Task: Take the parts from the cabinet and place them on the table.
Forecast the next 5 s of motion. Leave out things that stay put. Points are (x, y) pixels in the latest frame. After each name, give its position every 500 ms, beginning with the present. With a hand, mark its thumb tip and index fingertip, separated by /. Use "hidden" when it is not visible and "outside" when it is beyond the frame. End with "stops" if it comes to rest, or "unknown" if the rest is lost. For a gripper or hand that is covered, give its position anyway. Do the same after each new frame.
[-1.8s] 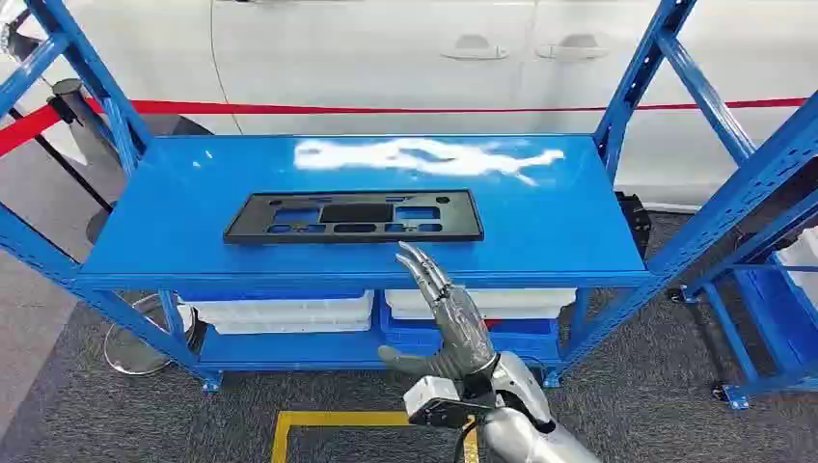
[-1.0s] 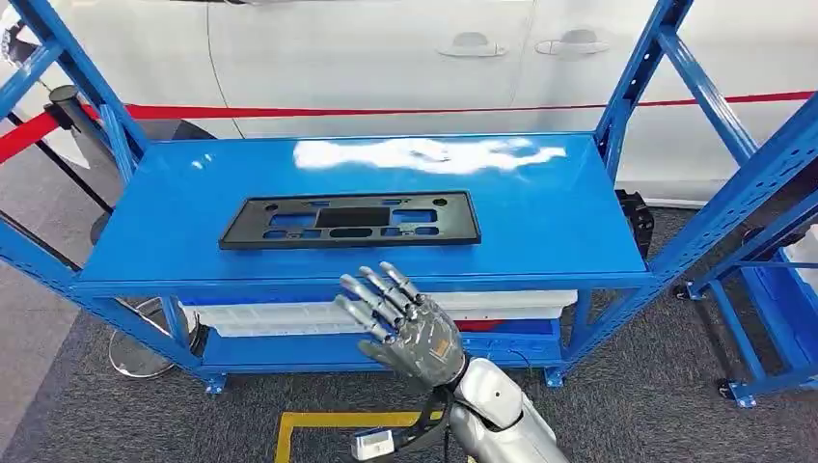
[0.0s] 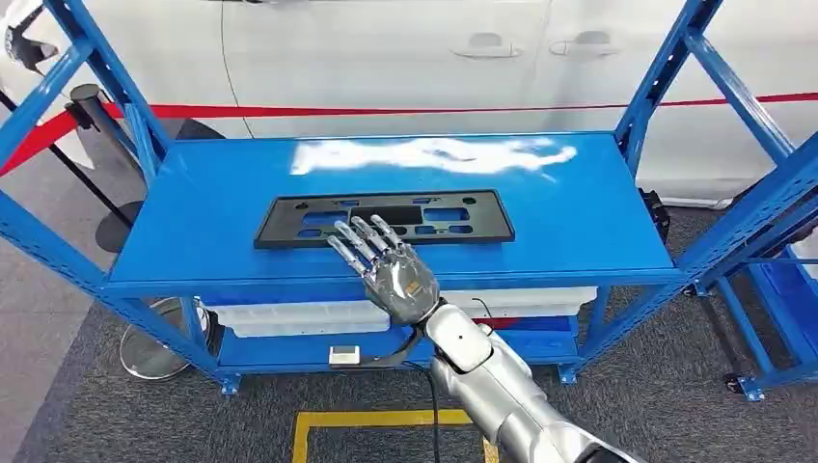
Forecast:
black license plate holder: (385, 219) (412, 216) (397, 217) (417, 221) (404, 234) (422, 248) (423, 261) (424, 275) (420, 255) (422, 250) (422, 140)
right robot hand: (366, 289)/(330, 239) (380, 304)/(349, 256) (382, 313)/(353, 267) (378, 317)/(346, 271) (381, 316)/(351, 270) (376, 316)/(343, 266) (376, 307)/(347, 257) (377, 297)/(351, 249) (387, 274)/(375, 246) (396, 267)/(388, 247) (418, 191)/(436, 174)

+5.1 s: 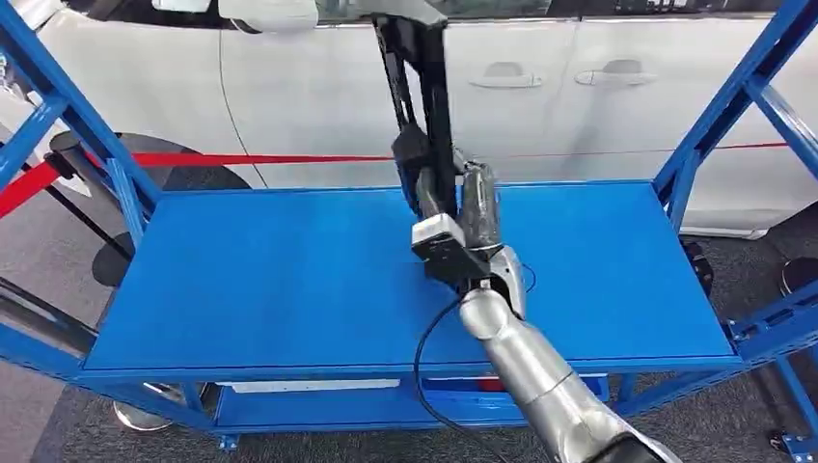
black license plate holder: (422, 113) (543, 109) (591, 179) (596, 251) (602, 271) (609, 271) (615, 271) (606, 277) (611, 275) (626, 271) (654, 278)
right robot hand: (423, 173)/(447, 156) (518, 162)/(552, 151) (570, 243)/(601, 240) (565, 326)/(598, 316) (579, 346)/(608, 336) (590, 338)/(621, 333) (600, 331)/(632, 329) (584, 337)/(618, 332) (589, 333)/(623, 329) (606, 327)/(641, 325) (636, 330)/(671, 327)

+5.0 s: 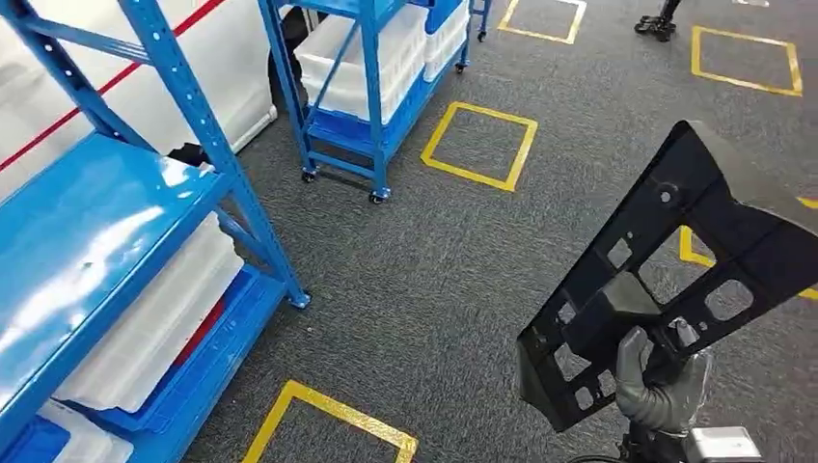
black license plate holder: (654, 278) (647, 279) (647, 279) (629, 271) (626, 271) (621, 278) (624, 281) (627, 282) (625, 281) (622, 280) (622, 268)
right robot hand: (636, 330)/(671, 327) (630, 330)/(665, 326) (626, 329)/(661, 327) (610, 318)/(644, 318) (608, 316)/(643, 316) (605, 322)/(638, 321) (609, 326)/(642, 324) (612, 327)/(645, 326) (610, 327)/(642, 325) (607, 327)/(639, 325) (607, 314)/(639, 311)

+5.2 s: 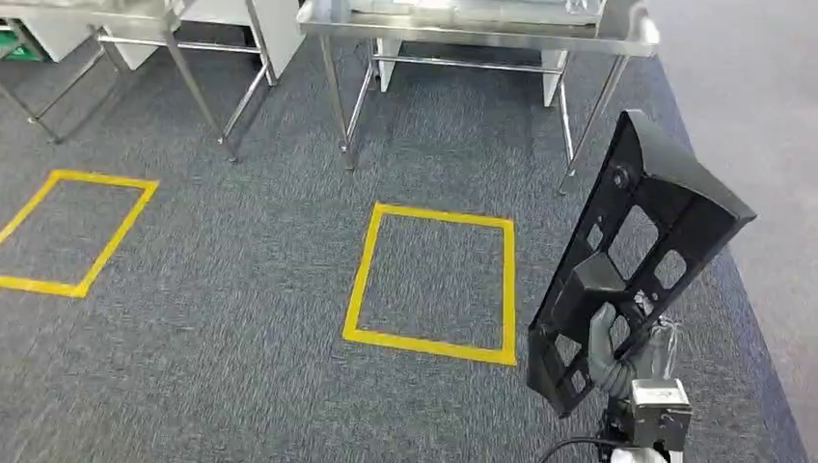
black license plate holder: (622, 260) (622, 232) (631, 193) (639, 191) (658, 188) (675, 141) (681, 96) (639, 87) (629, 84) (586, 83) (523, 163)
right robot hand: (607, 306)/(639, 302) (608, 275)/(639, 272) (617, 235)/(647, 229) (626, 233)/(657, 228) (643, 233)/(675, 228) (661, 196)/(695, 189) (667, 134)/(703, 125) (633, 118)/(666, 106) (625, 120)/(657, 109) (587, 116)/(610, 93) (517, 172)/(517, 145)

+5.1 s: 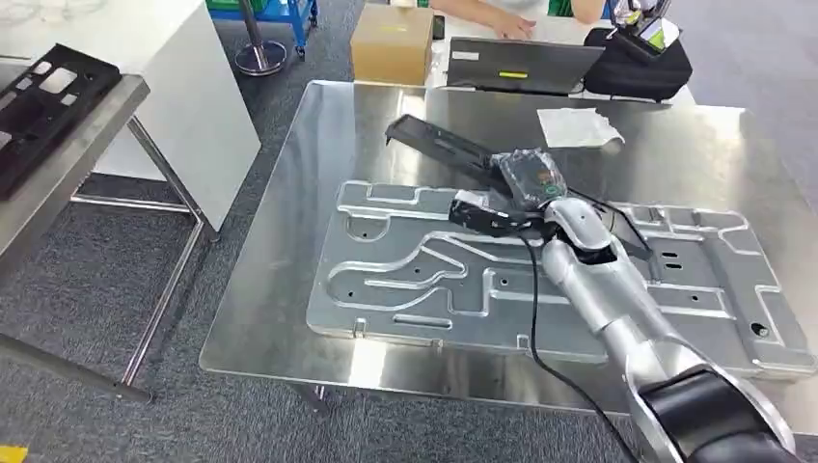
black license plate holder: (509, 183) (500, 194) (491, 206) (483, 212) (477, 211) (472, 210) (454, 192) (459, 166) (477, 139) (537, 127) (601, 122)
right robot hand: (501, 187)/(496, 159) (488, 202)/(483, 175) (475, 217)/(469, 191) (474, 226)/(481, 191) (491, 226)/(532, 166) (508, 226)/(582, 142) (549, 262)/(622, 177) (619, 296)/(656, 215) (641, 313)/(663, 237) (631, 323)/(654, 262) (599, 343)/(624, 299)

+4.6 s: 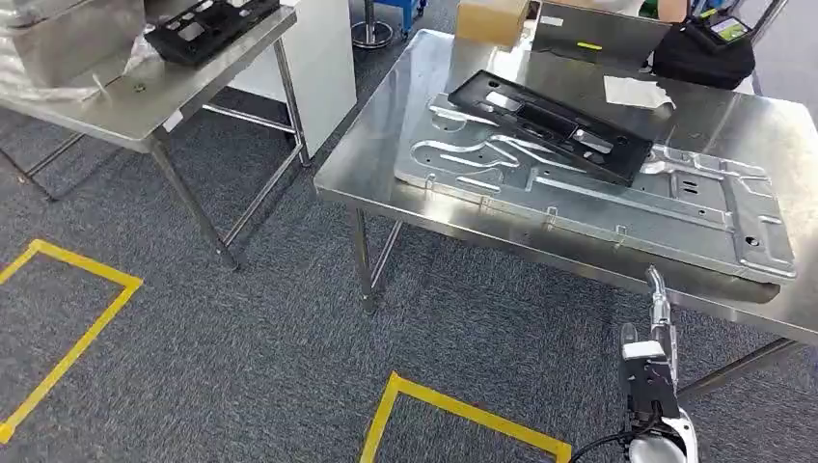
black license plate holder: (551, 125) (613, 121) (686, 136) (758, 147) (802, 156) hidden hidden hidden hidden hidden hidden
right robot hand: (628, 325)/(652, 267) (592, 348)/(618, 307) (537, 393)/(571, 391) outside outside outside outside outside outside outside outside

